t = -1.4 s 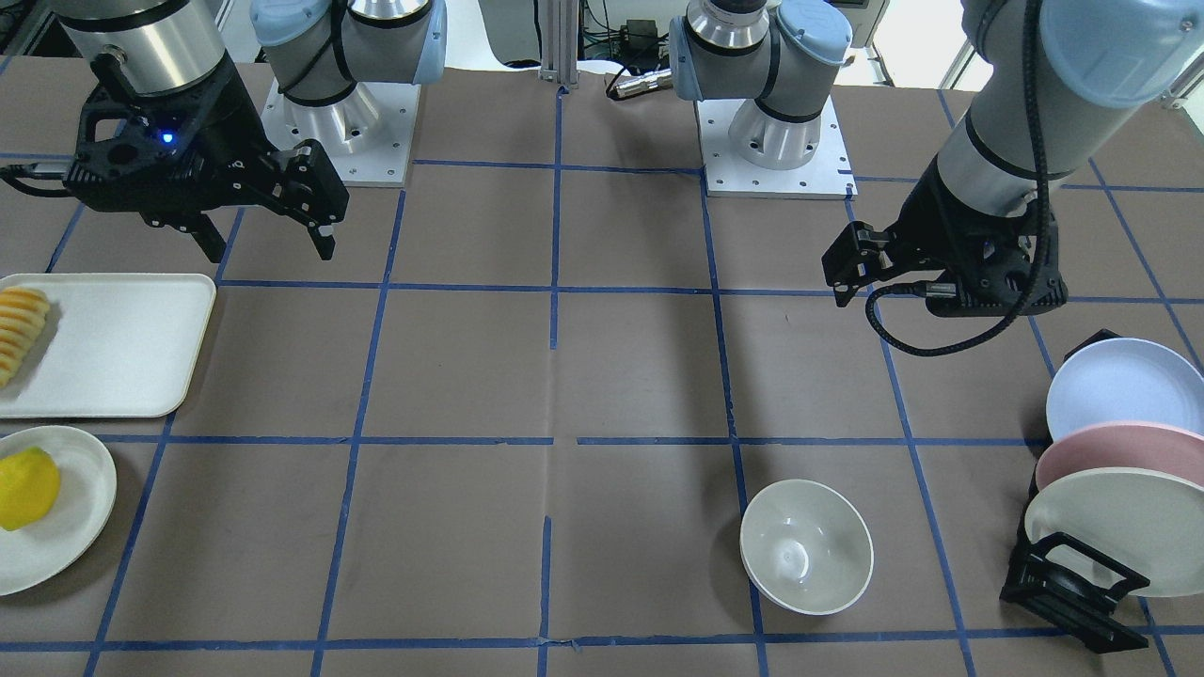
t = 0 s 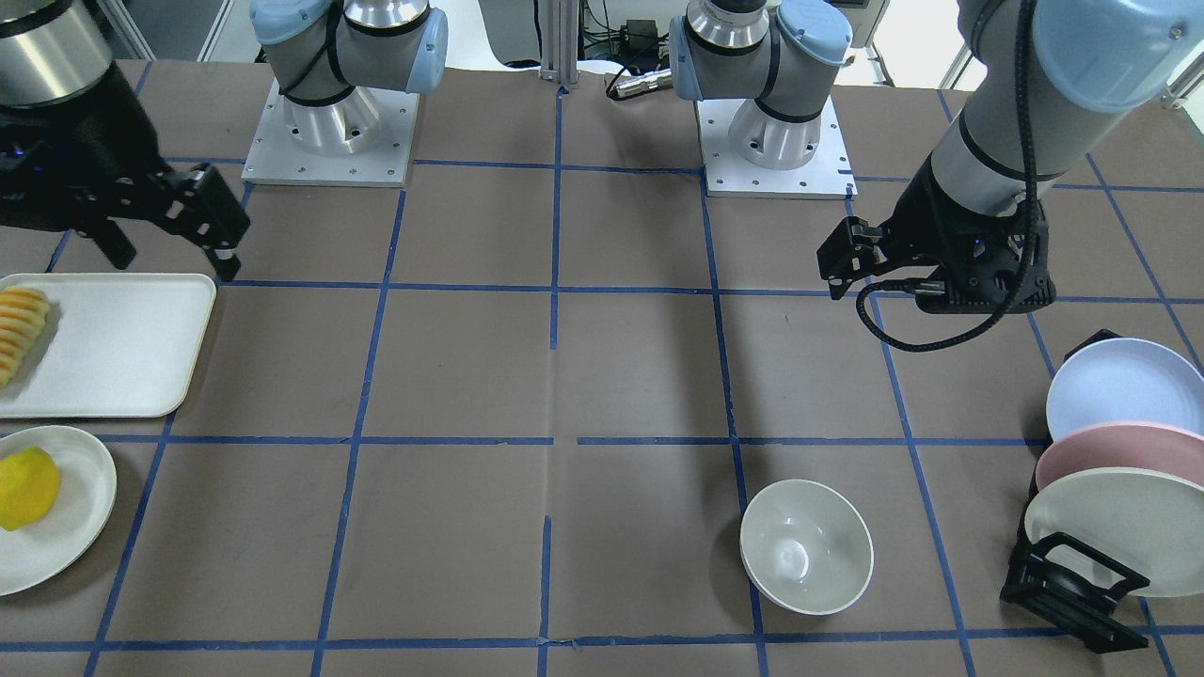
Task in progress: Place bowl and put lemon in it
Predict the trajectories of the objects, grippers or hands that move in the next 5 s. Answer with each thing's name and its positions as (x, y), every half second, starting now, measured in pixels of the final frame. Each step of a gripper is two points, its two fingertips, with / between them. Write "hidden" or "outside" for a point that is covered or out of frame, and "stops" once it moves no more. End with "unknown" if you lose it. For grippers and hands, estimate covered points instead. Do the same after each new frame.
yellow lemon: (24, 487) (24, 487) (24, 487) (24, 487) (24, 487) (24, 487) (22, 487) (16, 473) (10, 386) (4, 300) (48, 254)
robot's right gripper: (234, 282)/(137, 271) (26, 287)/outside outside outside (42, 482)/outside (63, 500)/outside (59, 499)/outside (44, 499)/outside outside outside (55, 277)/outside

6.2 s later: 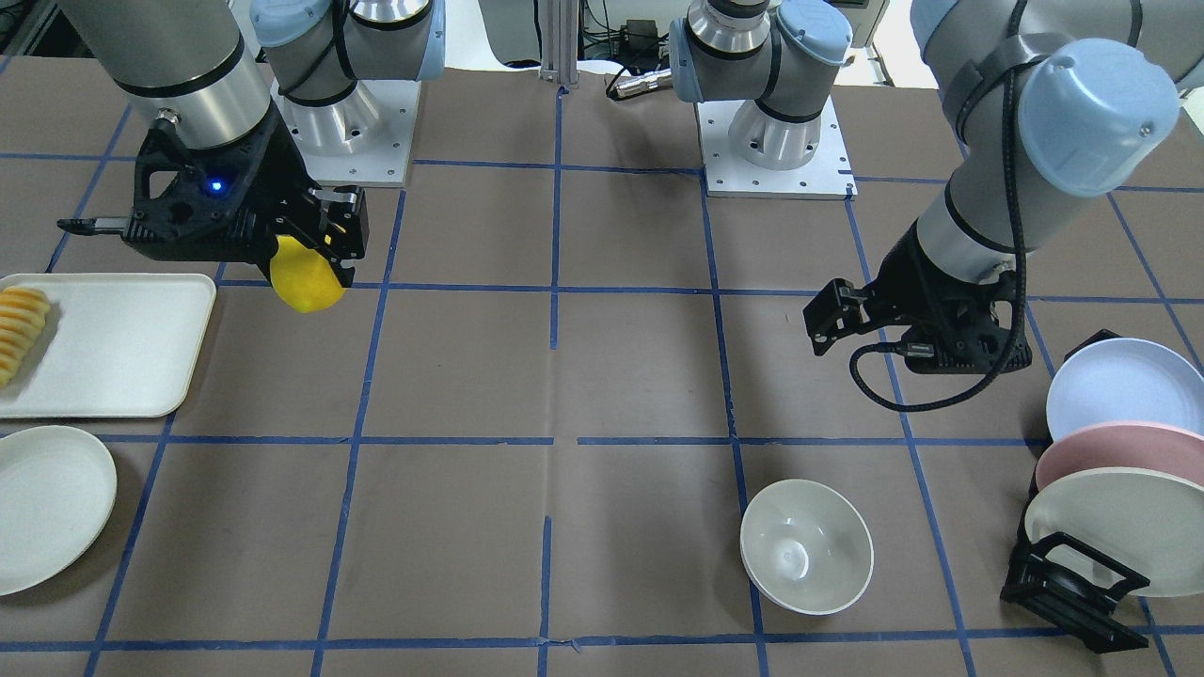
white bowl: (807, 545) (807, 545) (807, 545) (807, 545) (817, 537) (753, 530) (680, 523) (600, 484) (525, 447) stops
robot's left gripper: (900, 346)/(818, 346) (934, 440)/(854, 442) (933, 502)/(859, 504) (900, 537)/(841, 537) (859, 539)/(859, 539) (834, 542)/(834, 542) (740, 526)/(740, 526) (594, 479)/(594, 479) (583, 454)/(583, 454) (589, 455)/(585, 454) (654, 450)/(596, 450)

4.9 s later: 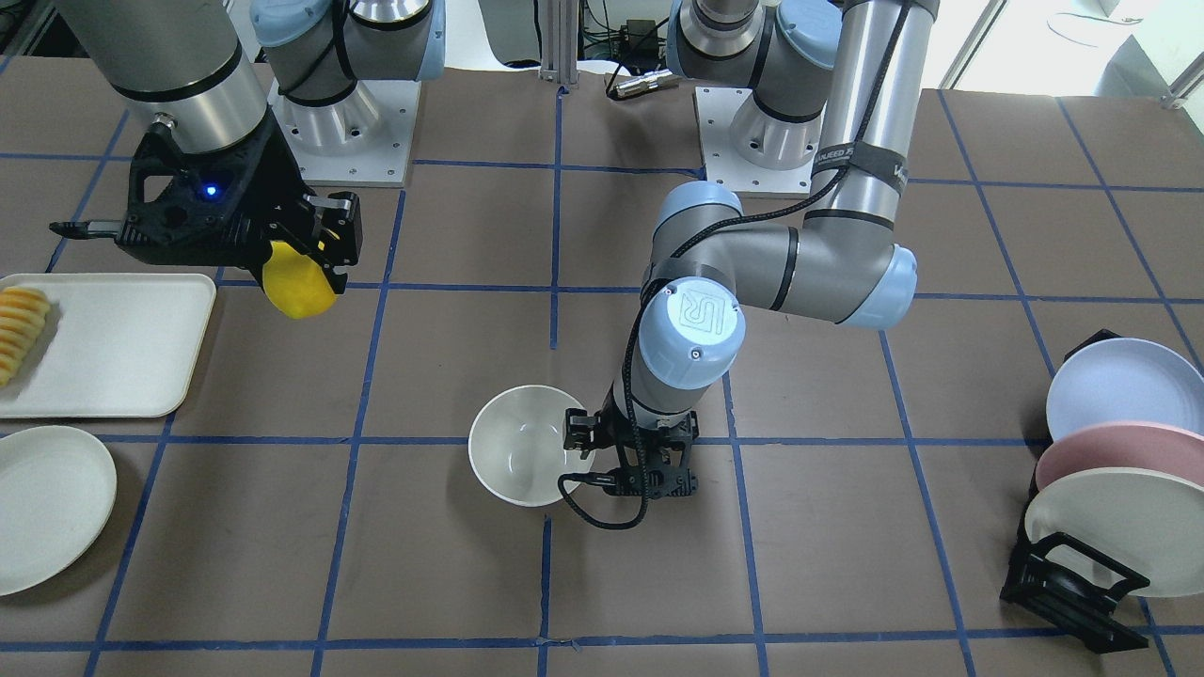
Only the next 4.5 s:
yellow lemon: (297, 280) (378, 330) (460, 379) (521, 421) (528, 442) stops
robot's left gripper: (639, 452)/(588, 452) (722, 415)/(643, 420) (786, 356)/(702, 357) (802, 328)/(717, 330) (808, 317)/(725, 321) (807, 325)/(725, 328) (809, 324)/(726, 328) (808, 294)/(723, 295) (853, 294)/(766, 293) (881, 288)/(793, 290)
robot's right gripper: (343, 292)/(282, 291) (368, 318)/(310, 318) (508, 382)/(456, 381) (552, 428)/(506, 429) (552, 444)/(509, 444) (559, 445)/(487, 446) (531, 349)/(447, 349) (490, 257)/(401, 253) (387, 261)/(292, 256) (343, 254)/(245, 250)

